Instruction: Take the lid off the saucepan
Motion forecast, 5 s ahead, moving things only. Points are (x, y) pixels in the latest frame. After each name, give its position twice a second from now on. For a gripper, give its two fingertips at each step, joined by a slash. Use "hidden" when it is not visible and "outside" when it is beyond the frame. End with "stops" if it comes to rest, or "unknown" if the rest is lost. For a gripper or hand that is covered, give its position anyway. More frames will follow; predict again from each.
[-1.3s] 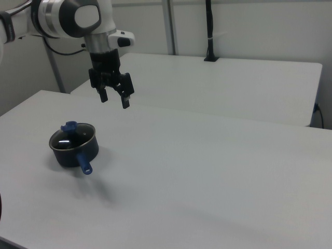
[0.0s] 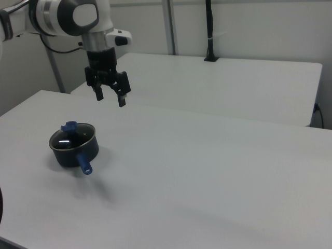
glass lid with blue knob: (72, 136) (72, 136) (72, 136) (72, 136) (72, 136) (74, 136) (82, 131) (90, 126) (102, 122) (132, 127) (142, 139)
gripper: (122, 106)/(102, 100) (84, 105)/(64, 101) (77, 119)/(60, 115) (79, 132)/(64, 128) (78, 131)/(64, 128) (77, 131)/(66, 129) (75, 129)/(65, 127) (76, 119)/(66, 117) (109, 115)/(98, 113) (143, 120)/(130, 117) (152, 138)/(140, 134)

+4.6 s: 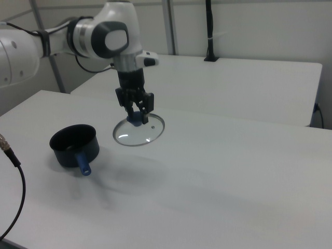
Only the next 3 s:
glass lid with blue knob: (139, 129) (143, 142) (147, 155) (150, 164) stops
gripper: (146, 124)/(133, 120) (153, 142)/(141, 138) (157, 155)/(145, 151) (157, 158)/(145, 155) (157, 161)/(144, 158) (159, 152)/(141, 147) (130, 114)/(110, 109)

